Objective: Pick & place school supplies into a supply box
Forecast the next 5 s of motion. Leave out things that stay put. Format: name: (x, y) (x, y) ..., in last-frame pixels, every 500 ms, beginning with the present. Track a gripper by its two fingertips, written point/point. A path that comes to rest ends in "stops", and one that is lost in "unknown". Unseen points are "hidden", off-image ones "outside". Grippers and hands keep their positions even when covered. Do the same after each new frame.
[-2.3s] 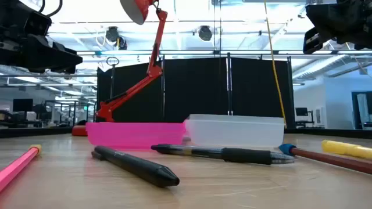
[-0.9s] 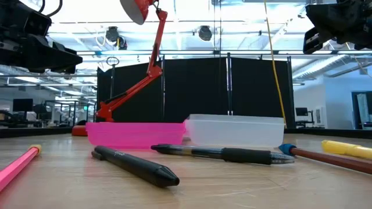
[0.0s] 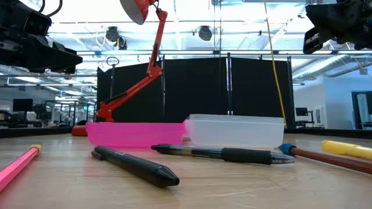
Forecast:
robot's left gripper: (80, 59)/(76, 58) (80, 59)/(76, 58) (80, 59)/(76, 58) (80, 59)/(76, 58) (80, 57)/(76, 56) (75, 25)/(70, 21) (93, 33)/(92, 28) (77, 24)/(80, 20) outside outside outside

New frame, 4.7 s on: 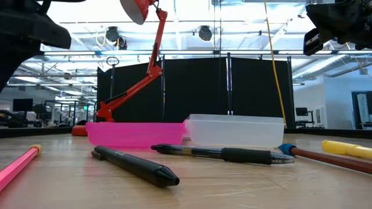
gray marker: hidden hidden hidden hidden (1, 136) (2, 137) (10, 117) (99, 61) (213, 36) (217, 91) (214, 109)
robot's left gripper: outside outside outside outside outside outside (21, 126)/(23, 127) (98, 69)/(100, 68) (215, 33)/(216, 31) (223, 91)/(225, 89) (214, 112)/(216, 111)
robot's right gripper: (308, 11)/(308, 11) (308, 11)/(308, 11) (308, 14)/(308, 14) (308, 15)/(308, 15) (308, 14)/(308, 14) (308, 17)/(308, 17) (308, 17)/(308, 17) (307, 18)/(307, 18) stops

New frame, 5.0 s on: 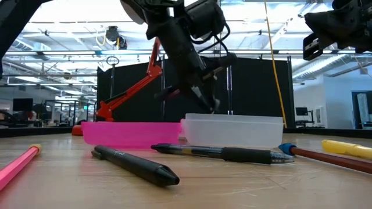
pink and clear supply box: (183, 132) (176, 131) stops
robot's left gripper: (214, 112)/(216, 111) (207, 115)/(210, 114) (206, 115)/(220, 109) (182, 20)/(184, 17) outside (95, 26)/(95, 26) (75, 16)/(75, 16) (89, 52)/(89, 52) (93, 44)/(92, 44) stops
robot's right gripper: (307, 20)/(307, 20) (307, 21)/(307, 21) (307, 21)/(307, 21) (307, 22)/(307, 22) (306, 23)/(306, 23) (306, 22)/(306, 22) (306, 28)/(306, 28) (297, 10)/(297, 10) (252, 3)/(252, 3) outside outside

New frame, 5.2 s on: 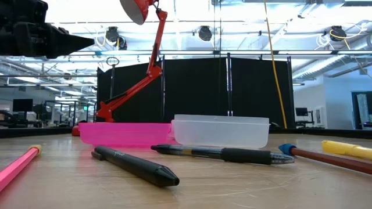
pink highlighter: hidden hidden hidden hidden hidden hidden hidden (219, 82) (205, 127) (206, 132) (206, 136)
robot's left gripper: (93, 41)/(92, 41) (93, 39)/(92, 40) (93, 46)/(92, 46) (93, 46)/(92, 46) (93, 46)/(92, 46) (94, 46)/(92, 45) (94, 48)/(93, 47) stops
robot's right gripper: outside outside outside outside outside outside (274, 50)/(276, 52) (213, 65)/(214, 66) (197, 119)/(198, 120) (197, 123)/(199, 124) (196, 122)/(200, 125)

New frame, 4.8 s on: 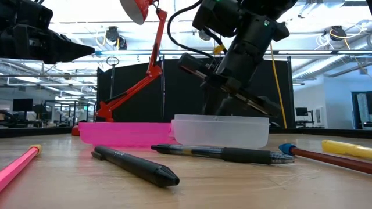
yellow highlighter: (353, 150) (353, 150) (353, 150) (353, 150) (353, 150) (353, 150) (353, 150) (353, 150) (353, 151) (348, 151) (336, 151)
robot's right gripper: (197, 123)/(200, 125) (195, 122)/(201, 125) (199, 62)/(204, 66) (293, 31)/(293, 31) outside outside outside outside (340, 119)/outside outside outside

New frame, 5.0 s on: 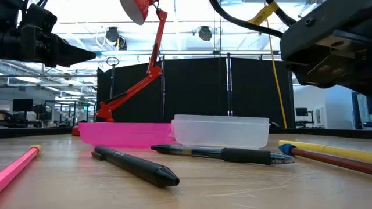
yellow highlighter: (336, 151) (342, 131) (259, 81) (238, 103) (216, 125) hidden hidden hidden hidden hidden hidden
robot's left gripper: (95, 55)/(95, 55) (95, 55)/(95, 55) (95, 54)/(95, 53) (95, 54)/(95, 54) (95, 55)/(95, 54) (95, 55)/(95, 55) (96, 42)/(95, 41) (96, 42)/(95, 41) (95, 61)/(94, 59) (92, 66)/(91, 63) outside
robot's right gripper: outside outside (270, 73)/(272, 74) (214, 111)/(216, 112) (198, 119)/(202, 121) (196, 102)/(209, 109) (217, 28)/(218, 30) (259, 19)/(259, 19) (276, 14)/(276, 14) (276, 20)/(276, 20) (281, 12)/(281, 12)

